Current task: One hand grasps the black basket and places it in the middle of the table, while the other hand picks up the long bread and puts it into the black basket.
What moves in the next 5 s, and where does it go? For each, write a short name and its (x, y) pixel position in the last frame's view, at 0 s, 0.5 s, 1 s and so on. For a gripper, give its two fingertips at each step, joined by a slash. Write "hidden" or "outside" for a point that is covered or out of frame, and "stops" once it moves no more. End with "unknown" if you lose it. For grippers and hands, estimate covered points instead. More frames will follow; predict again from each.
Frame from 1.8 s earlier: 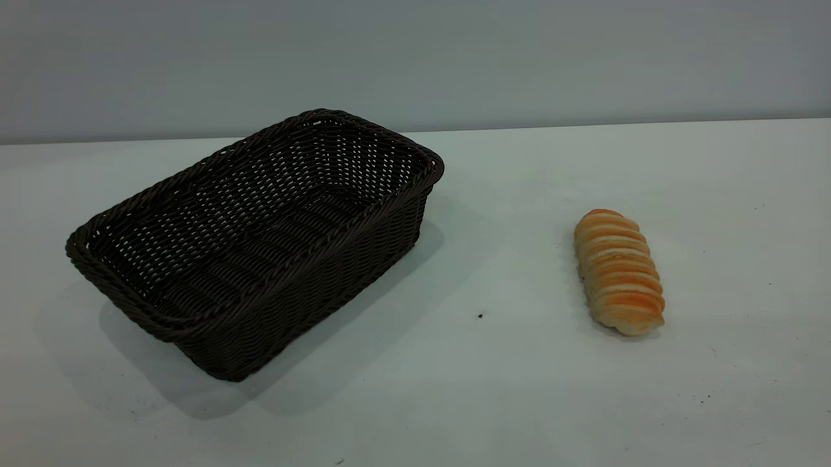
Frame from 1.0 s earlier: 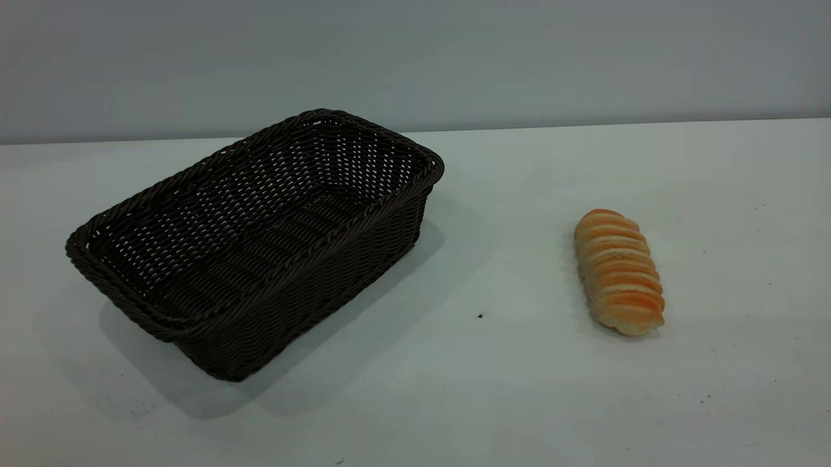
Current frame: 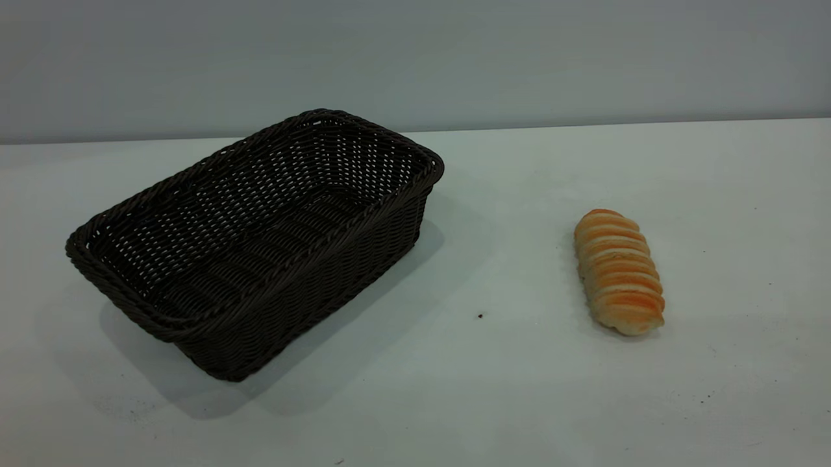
black wicker basket: (256, 243) (256, 243) (256, 243) (256, 243) (256, 243) (256, 243) (256, 243) (266, 243) (308, 237) (339, 234) (351, 237)
robot's left gripper: outside outside outside outside (25, 226)/(100, 191) (80, 268)/(144, 225) (88, 304)/(152, 264) (134, 344)/(174, 315) (166, 304)/(179, 296) (217, 243)/(229, 238) (228, 256)/(240, 253)

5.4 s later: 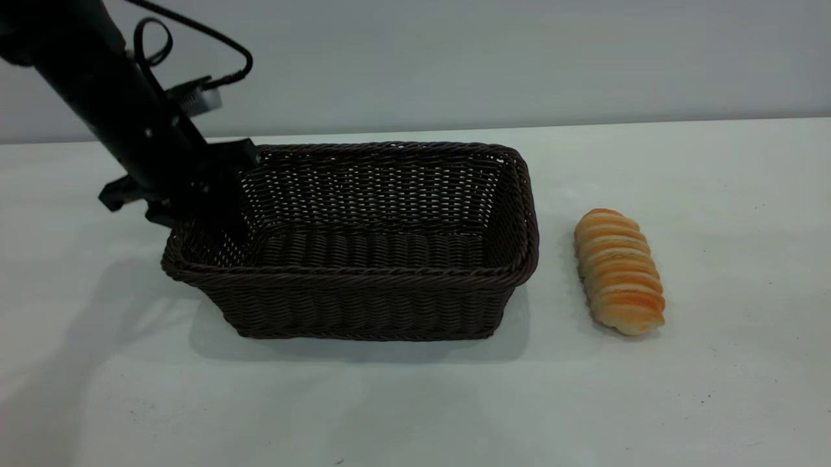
black wicker basket: (352, 240) (327, 239) (309, 239) stops
long ridged bread: (619, 271) (619, 271) (619, 271) (617, 267) (612, 261) (605, 245) (516, 201) (425, 216) (426, 226) stops
robot's left gripper: (221, 242)/(246, 235) (83, 154)/(135, 143) (35, 6)/outside outside outside outside outside outside outside outside outside
robot's right gripper: outside outside outside (675, 218)/(729, 214) (618, 266)/(660, 261) (613, 244)/(618, 244) (409, 105)/(415, 105) (403, 111)/(438, 118) outside outside outside

